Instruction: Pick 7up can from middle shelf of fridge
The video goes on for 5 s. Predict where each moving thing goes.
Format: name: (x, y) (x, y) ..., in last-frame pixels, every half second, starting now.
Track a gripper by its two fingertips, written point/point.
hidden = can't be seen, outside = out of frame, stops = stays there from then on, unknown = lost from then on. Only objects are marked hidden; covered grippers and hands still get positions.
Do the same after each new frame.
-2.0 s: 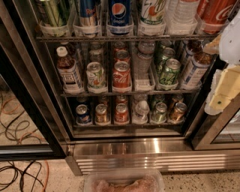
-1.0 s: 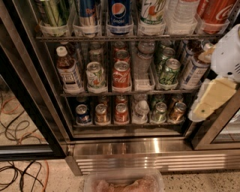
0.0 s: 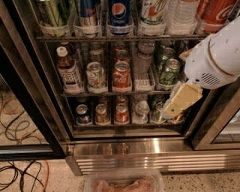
yellow two-finger gripper: (164, 116)/(180, 56) (157, 123)/(176, 63) (124, 118)/(152, 60) (98, 113)/(133, 55) (91, 119)/(129, 60) (74, 117)/(116, 61) (67, 111)/(111, 57) (65, 113)/(109, 60) (65, 121)/(109, 70) (66, 129)/(108, 81) (66, 135)/(107, 88)

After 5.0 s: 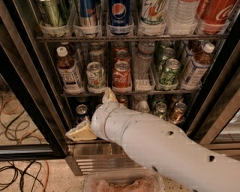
yellow two-finger gripper: (66, 135)/(107, 88) (60, 131)/(103, 90) (58, 130)/(102, 92) (60, 130)/(103, 92) (64, 128)/(106, 90) (68, 126)/(107, 87) (72, 124)/(109, 84) (70, 120)/(107, 80) (72, 117)/(107, 78) (73, 114)/(107, 75) (77, 113)/(113, 76)

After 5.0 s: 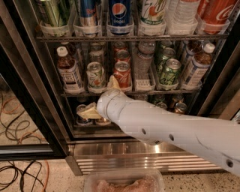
red Coca-Cola can: (122, 76) (122, 76) (122, 76) (122, 76) (122, 76) (122, 76) (123, 75) (125, 75) (127, 75) (126, 75) (124, 75)
yellow two-finger gripper: (77, 113)/(113, 76) (78, 113)/(114, 77) (76, 111)/(111, 74) (73, 107)/(107, 69) (69, 105)/(104, 66) (70, 105)/(105, 66) (76, 107)/(108, 71) (80, 105)/(111, 72) (80, 103)/(112, 69) (77, 100)/(111, 65) (73, 100)/(106, 63)

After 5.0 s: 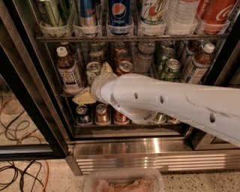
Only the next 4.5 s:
white and green 7up can: (95, 76) (94, 76) (94, 76) (93, 76) (92, 77) (92, 77) (92, 77) (92, 81) (92, 84) (92, 87)
yellow two-finger gripper: (73, 100)/(106, 63) (70, 98)/(103, 62) (71, 93)/(102, 62) (79, 86)/(101, 63) (81, 82)/(98, 64) (81, 82)/(98, 64) (80, 82)/(98, 64) (80, 86)/(97, 66) (80, 89)/(96, 69) (79, 92)/(96, 71)

